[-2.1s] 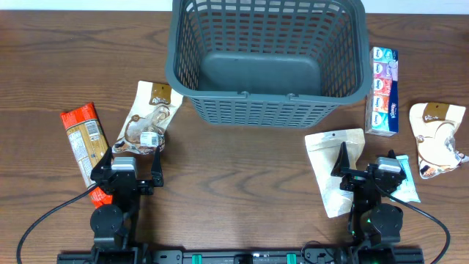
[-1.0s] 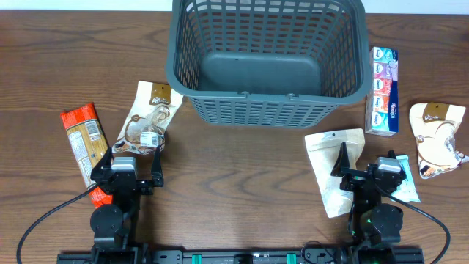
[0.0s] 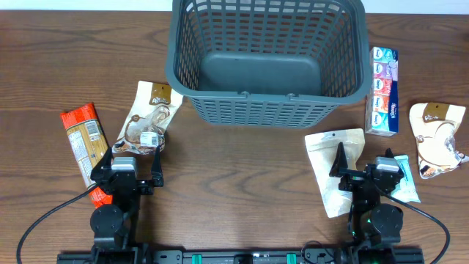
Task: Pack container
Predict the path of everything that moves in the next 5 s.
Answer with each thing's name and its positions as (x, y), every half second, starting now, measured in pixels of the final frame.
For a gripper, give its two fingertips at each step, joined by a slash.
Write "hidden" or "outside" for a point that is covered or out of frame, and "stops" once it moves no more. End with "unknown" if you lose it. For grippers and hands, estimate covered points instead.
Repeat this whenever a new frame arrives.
robot's right gripper: (342, 144)/(383, 149) (340, 143)/(378, 147) (384, 125)/(432, 136) (383, 105)/(431, 117) (425, 76)/outside (402, 80)/(439, 89) (366, 82)/(399, 86) (365, 87)/(397, 91) (371, 85)/(403, 90) (366, 91)/(397, 96) (373, 100)/(383, 102)

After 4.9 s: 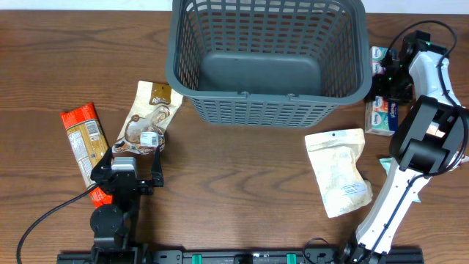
multicolored tissue multipack: (383, 91) (383, 88) (424, 40) (312, 33) (270, 50) (255, 72) (249, 81) stops
robot's right gripper: (367, 100)/(387, 103) (375, 97)/(381, 98) (434, 10)/(444, 10) (300, 36)/(305, 26) (270, 58)/(272, 50) (267, 81)/(275, 47) outside (369, 75)/(419, 67) (346, 156)/(389, 151) (330, 166)/(366, 162) (331, 164)/(367, 158)

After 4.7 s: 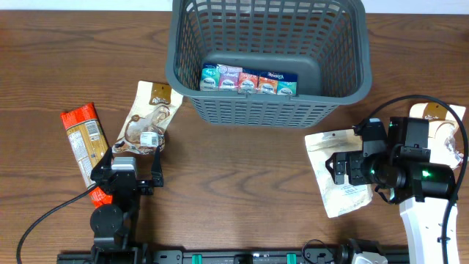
plain cream pouch: (338, 172) (338, 172) (338, 172) (338, 172) (338, 172) (337, 169) (337, 166) (348, 149) (374, 113) (414, 61) (377, 32)
robot's right gripper: (329, 163)/(365, 159) (333, 158)/(368, 151) (329, 156)/(363, 150) (328, 161)/(361, 156) (325, 168)/(353, 163) (329, 167)/(348, 164) (337, 160)/(338, 160) (346, 141)/(348, 141) (376, 114)/(378, 114) (433, 46)/(435, 47) (413, 8)/(417, 8)

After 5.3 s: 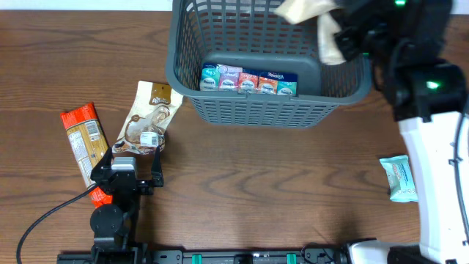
plain cream pouch: (322, 22) (274, 45) (263, 74) (260, 82) (261, 87) stops
robot's right gripper: (329, 10)/(331, 8) (270, 38)/(271, 36) (262, 77)/(265, 74) (252, 87)/(272, 61) (387, 3)/outside (417, 101)/(461, 115) (387, 155)/(430, 168) (369, 158)/(407, 159) (373, 164)/(408, 165) (384, 168)/(417, 171) (380, 173)/(410, 175)

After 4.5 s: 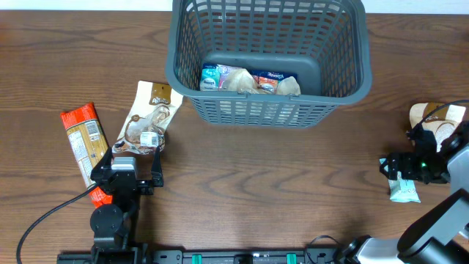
small teal packet: (399, 179) (399, 179) (399, 179) (400, 180) (401, 180) (407, 177) (404, 139) (407, 38) (359, 52) (311, 66) (273, 76)
robot's right gripper: (384, 169)/(416, 171) (380, 173)/(410, 175) (389, 176)/(410, 177) (395, 179)/(418, 180) (396, 179)/(419, 181) (405, 178)/(405, 178) (403, 140)/(404, 140) (398, 33)/(399, 32) (288, 53)/(288, 52) (271, 76)/(271, 75) (270, 96)/(279, 67)

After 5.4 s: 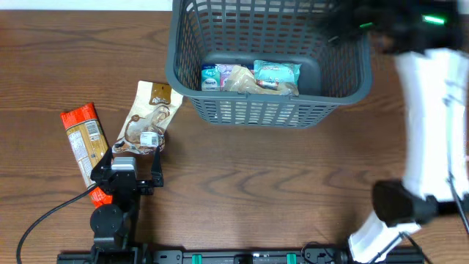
beige and brown printed snack bag: hidden (437, 139) (437, 139) (439, 138) (441, 138) (441, 138) (441, 138) (439, 140) (436, 132) (434, 93) (444, 26)
robot's right gripper: (333, 12)/outside outside (427, 119)/(462, 128) (419, 128)/(452, 137) (423, 127)/(457, 135) (438, 130)/outside (436, 129)/outside (420, 141)/(452, 151) (426, 143)/(438, 147) (422, 103)/(424, 104) (433, 4)/(434, 4)

